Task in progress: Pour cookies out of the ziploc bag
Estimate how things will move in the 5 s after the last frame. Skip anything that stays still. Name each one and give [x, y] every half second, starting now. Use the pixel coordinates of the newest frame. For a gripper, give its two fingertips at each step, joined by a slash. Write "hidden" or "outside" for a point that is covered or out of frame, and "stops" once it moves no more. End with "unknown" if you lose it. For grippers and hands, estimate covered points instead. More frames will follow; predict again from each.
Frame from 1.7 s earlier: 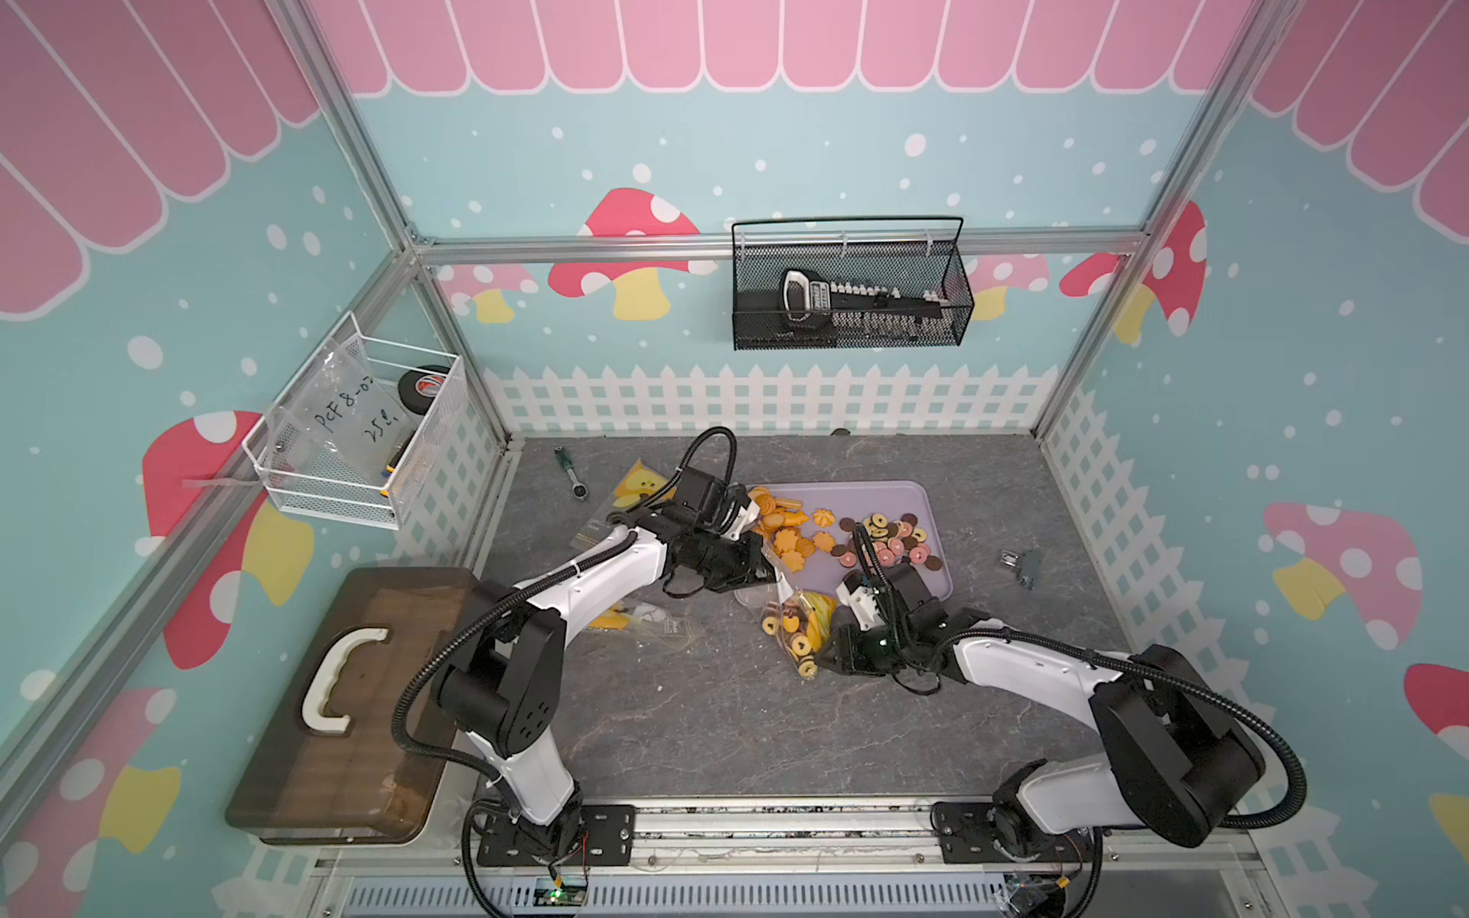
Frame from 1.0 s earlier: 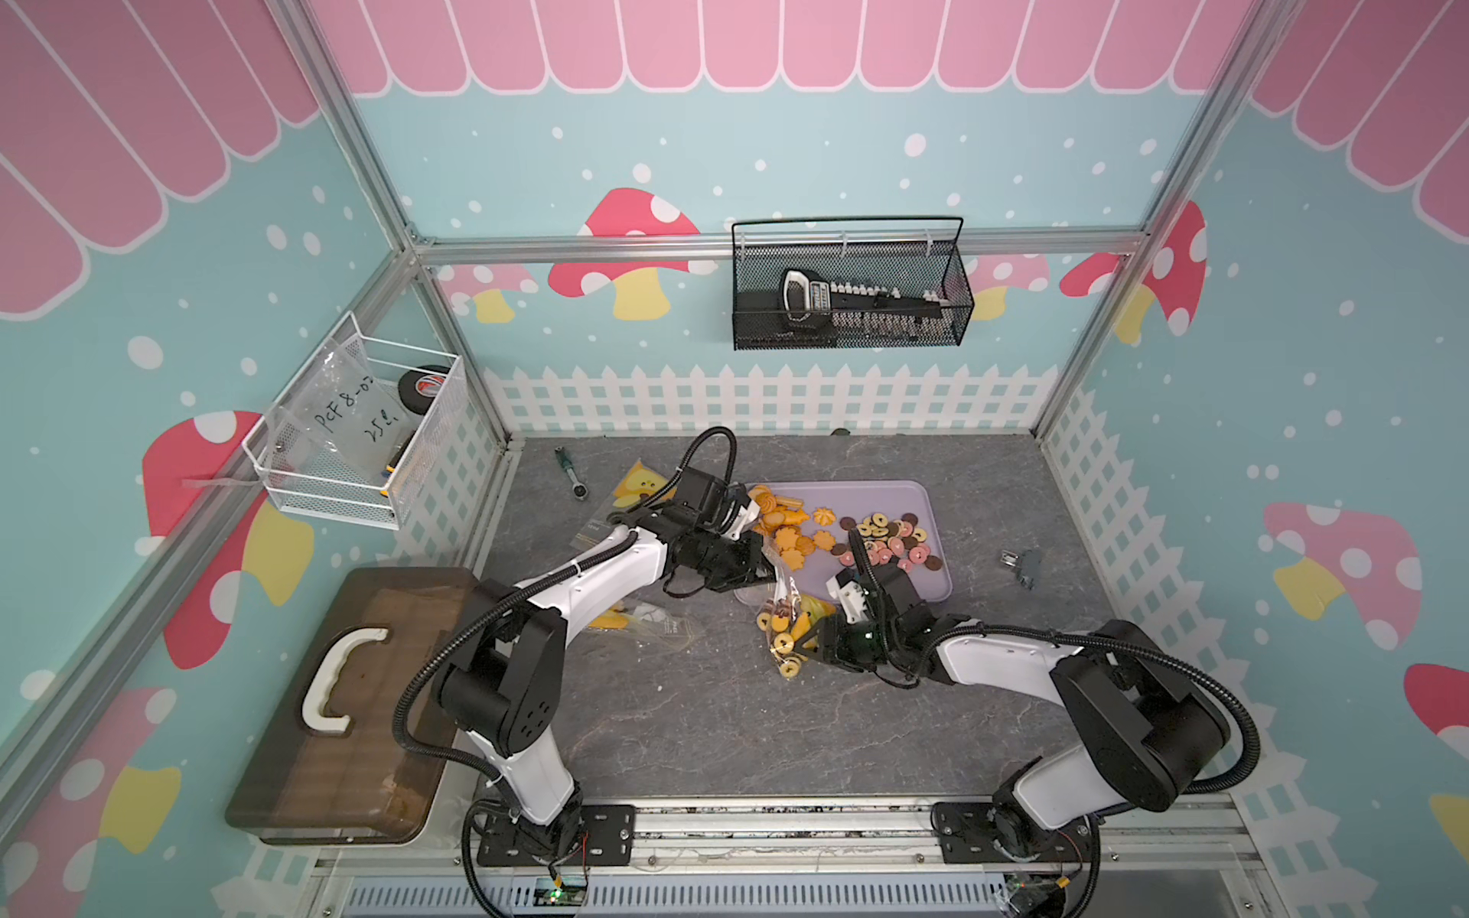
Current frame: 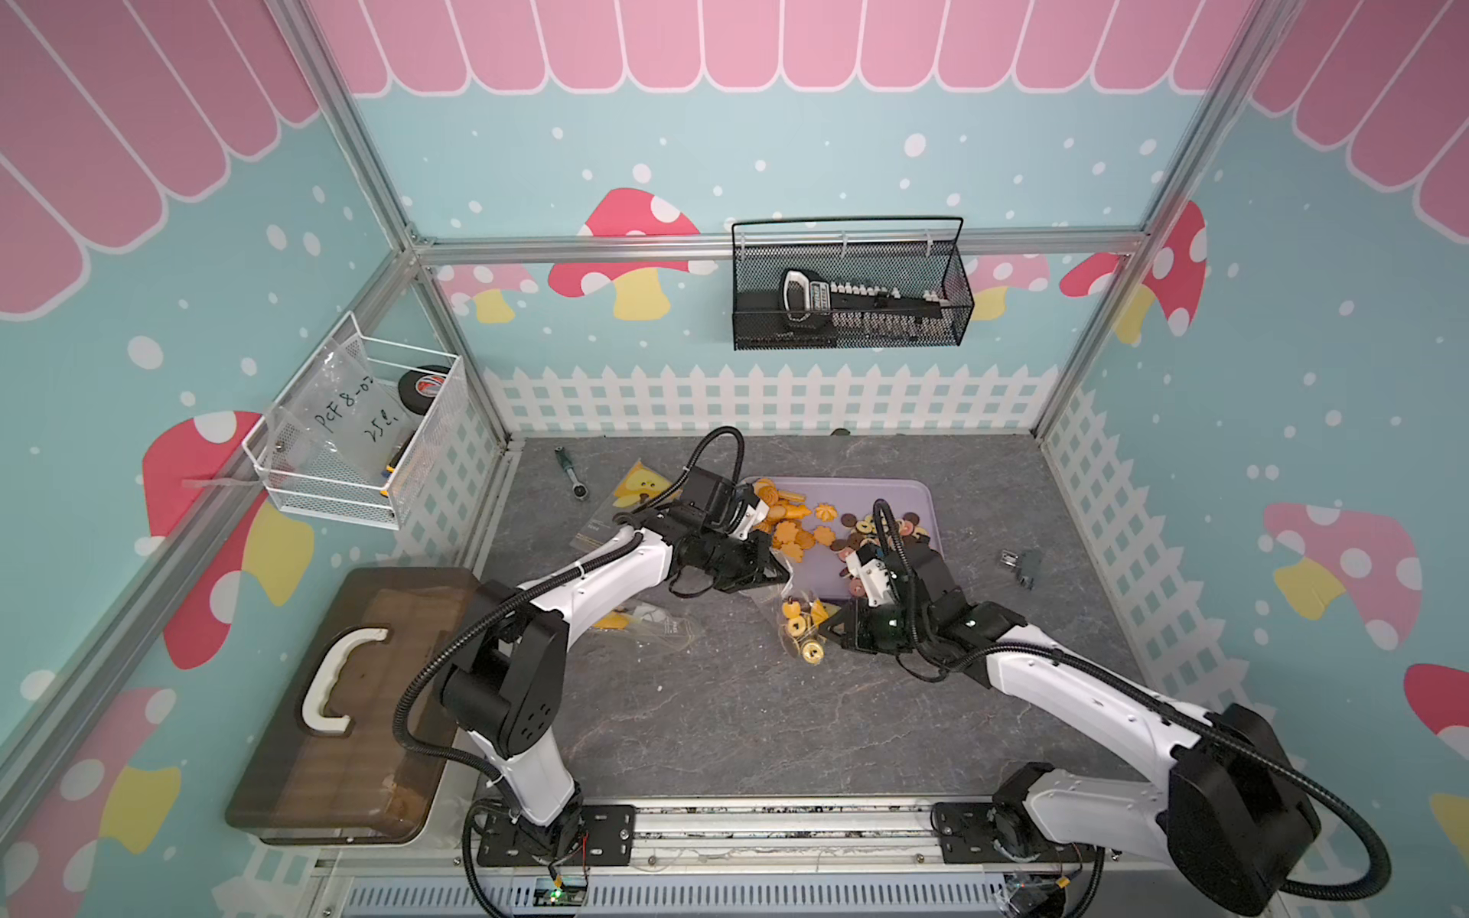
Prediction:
clear ziploc bag with yellow print: [803, 624] [830, 628] [852, 631] [851, 629] [848, 623] [860, 609] [891, 586] [923, 564] [937, 558] [942, 555] [942, 546]
robot's left gripper: [789, 579]/[789, 579] [820, 584]/[820, 584] [819, 589]/[819, 589] [819, 589]/[819, 589] [818, 588]/[818, 588] [828, 576]/[828, 576] [871, 545]/[871, 545] [916, 524]/[916, 524] [928, 536]/[928, 536] [924, 516]/[924, 516] [918, 516]/[918, 516]
robot's right gripper: [821, 628]/[823, 629] [876, 627]/[891, 632] [876, 667]/[899, 675] [862, 665]/[879, 674] [859, 655]/[862, 656] [866, 633]/[868, 635] [906, 613]/[908, 615] [954, 583]/[956, 585] [966, 579]/[968, 581] [967, 559]/[969, 561] [973, 523]/[975, 525]

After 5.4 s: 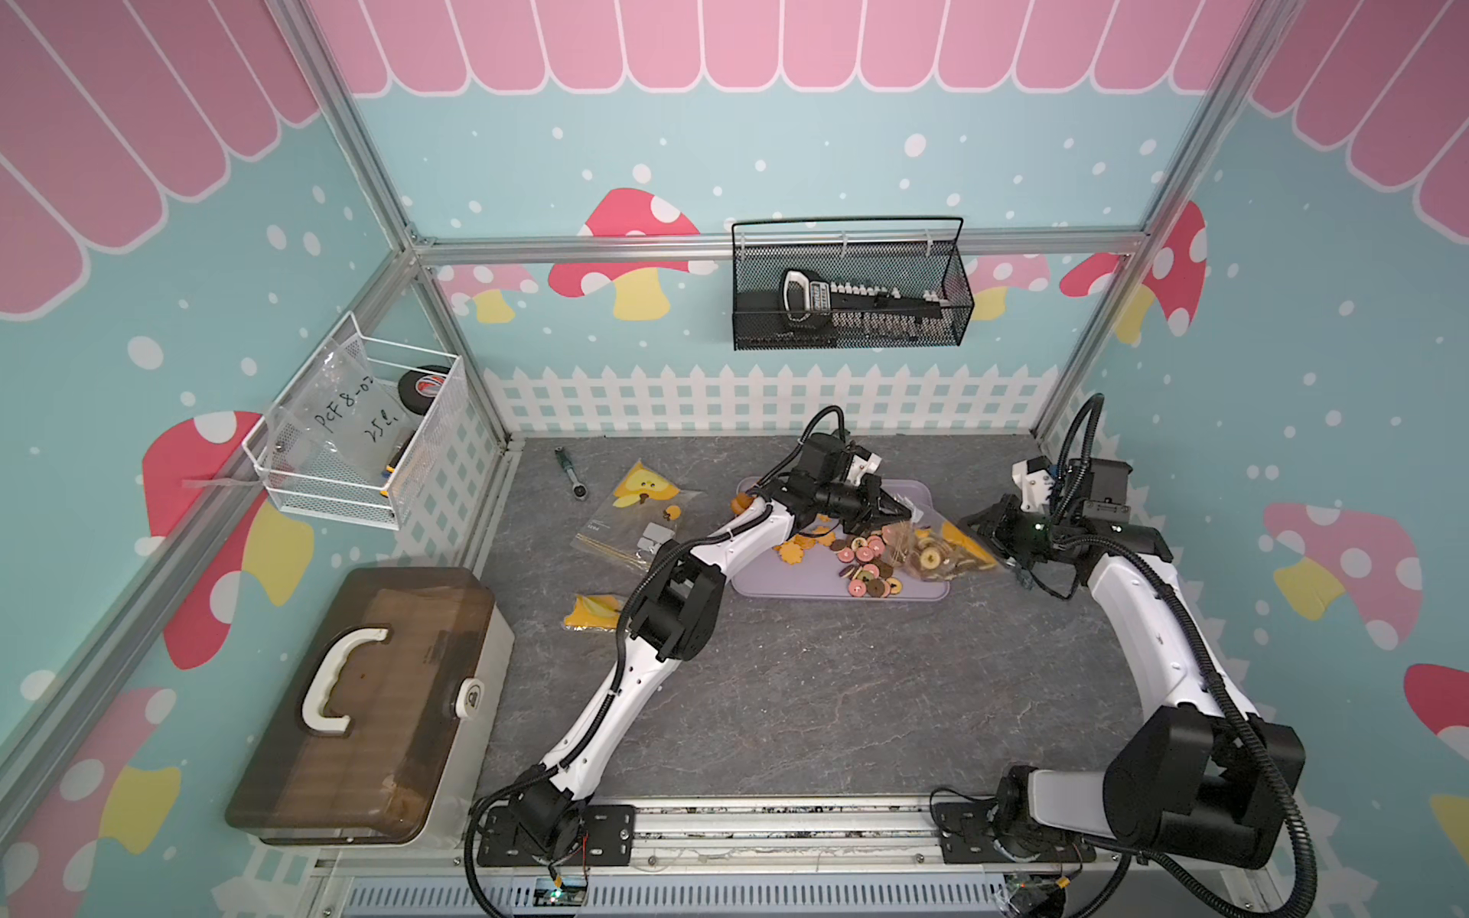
clear ziploc bag with yellow print: [939, 546] [932, 561] [927, 563] [912, 556] [904, 558] [904, 562] [910, 566] [908, 566] [898, 560] [889, 555] [882, 548]
robot's left gripper: [909, 515]/[909, 515] [905, 516]/[905, 516] [889, 531]/[911, 510] [880, 493]/[909, 468] [826, 501]/[856, 475] [787, 519]/[818, 494] [789, 542]/[822, 519] [802, 581]/[837, 564] [829, 597]/[868, 588] [824, 607]/[868, 610] [827, 582]/[872, 591]
robot's right gripper: [959, 522]/[962, 524] [956, 519]/[961, 523] [929, 581]/[974, 592] [913, 617]/[968, 609] [912, 632]/[955, 621] [933, 623]/[937, 622] [926, 573]/[930, 572] [913, 550]/[916, 549] [905, 528]/[909, 526] [879, 525]/[882, 524] [851, 513]/[855, 512]

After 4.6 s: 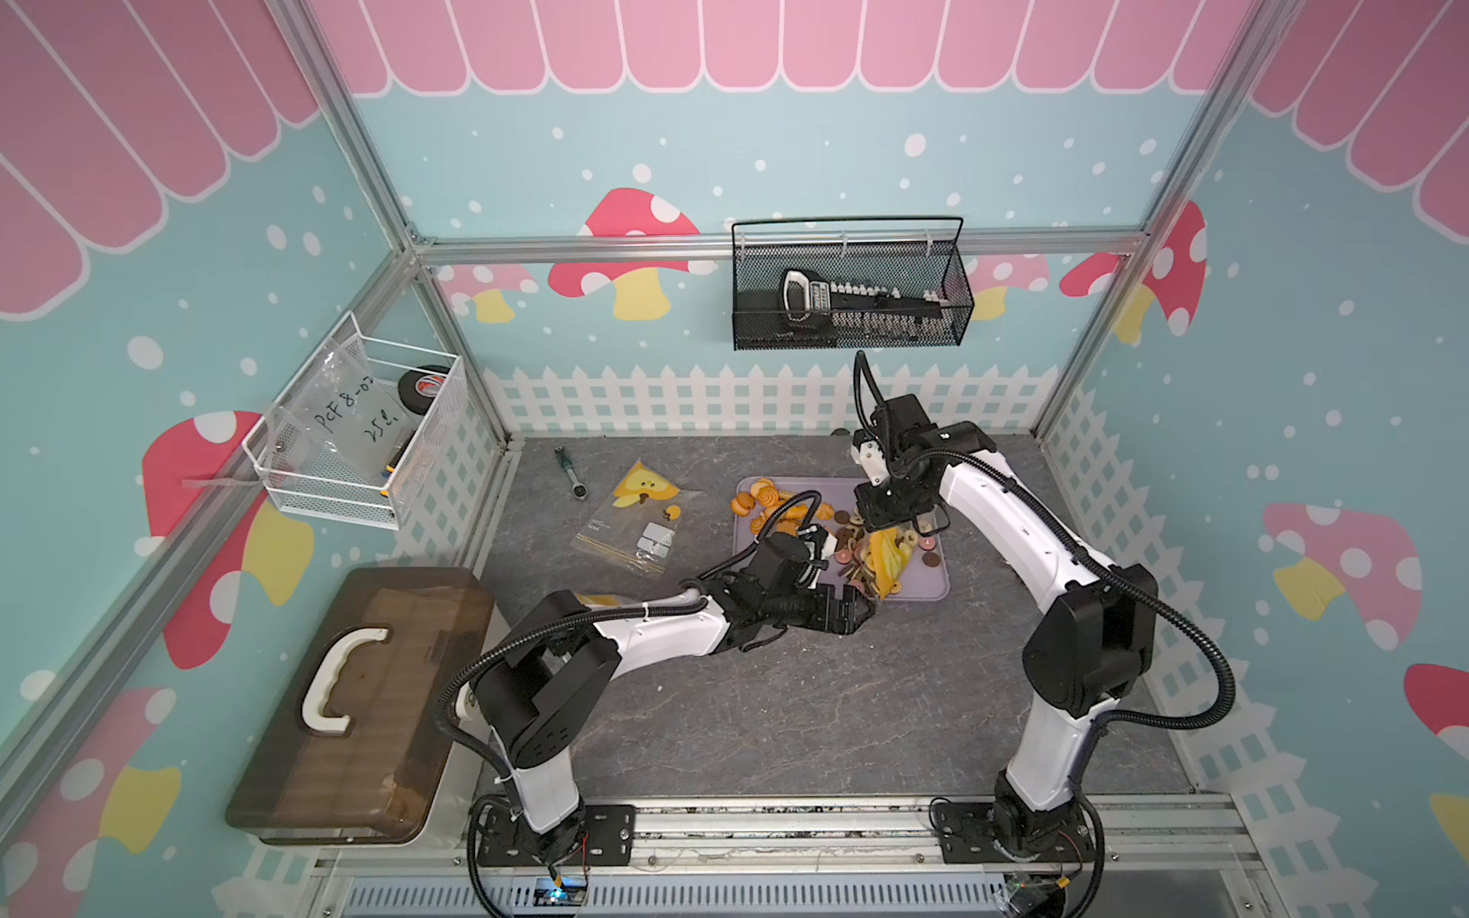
clear ziploc bag with yellow print: [886, 553] [881, 547] [880, 543] [881, 540] [881, 541] [880, 542] [876, 539] [877, 532] [880, 526] stops
robot's left gripper: [829, 603]/[873, 609] [829, 572]/[873, 581] [850, 555]/[871, 559] [840, 553]/[869, 559] [840, 552]/[860, 556] [852, 551]/[853, 551] [846, 546]/[846, 546] [852, 525]/[852, 525] [854, 526]/[854, 526] [864, 513]/[864, 513] [865, 511]/[865, 511]
robot's right gripper: [869, 520]/[873, 518] [851, 512]/[854, 512] [854, 506]/[857, 506] [855, 506]/[858, 506] [853, 507]/[856, 507] [856, 509]/[859, 509] [860, 506]/[864, 507] [905, 502]/[950, 511] [914, 514]/[959, 526] stops

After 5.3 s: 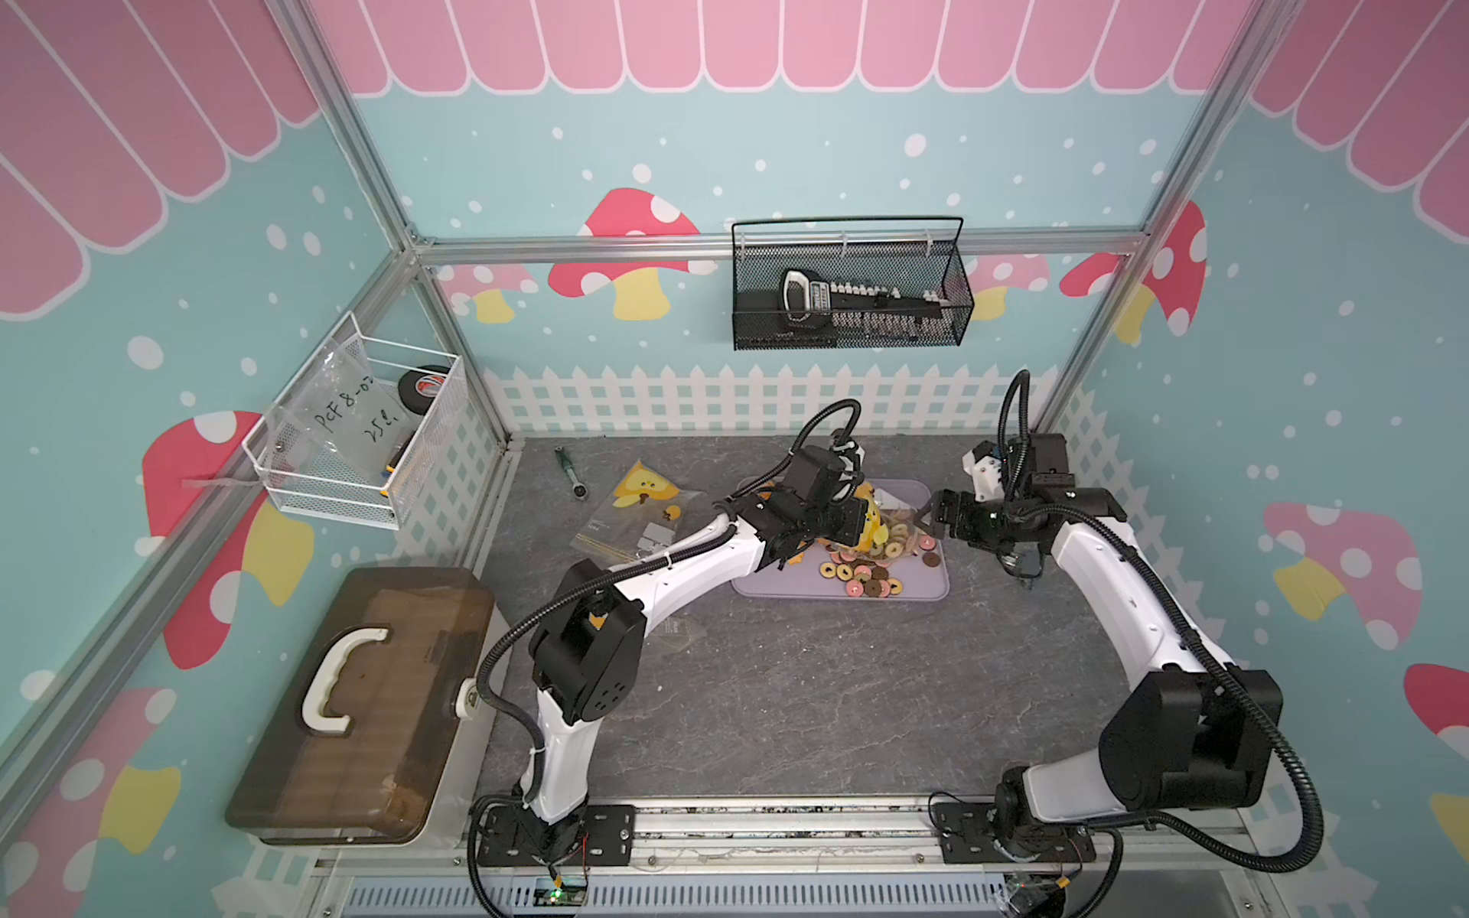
clear ziploc bag with yellow print: [884, 521] [881, 523] [877, 523] [875, 525] [868, 526] [869, 508] [861, 528] [831, 617] [810, 673] [796, 670] [796, 670]
robot's left gripper: [863, 512]/[863, 512] [861, 509]/[861, 509] [861, 502]/[861, 502] [863, 494]/[863, 494] [867, 484]/[867, 484] [870, 473]/[870, 473] [834, 493]/[834, 493] [824, 621]/[824, 621] [720, 657]/[772, 663] [620, 583]/[684, 576] [553, 546]/[613, 538]
robot's right gripper: [916, 520]/[961, 533] [915, 518]/[960, 531] [915, 520]/[959, 533] [914, 519]/[959, 532] [914, 520]/[959, 532] [913, 519]/[959, 533] [912, 528]/[958, 542] [918, 536]/[965, 549] [927, 544]/[981, 556] [947, 533]/[1005, 544] [966, 555]/[1030, 561]

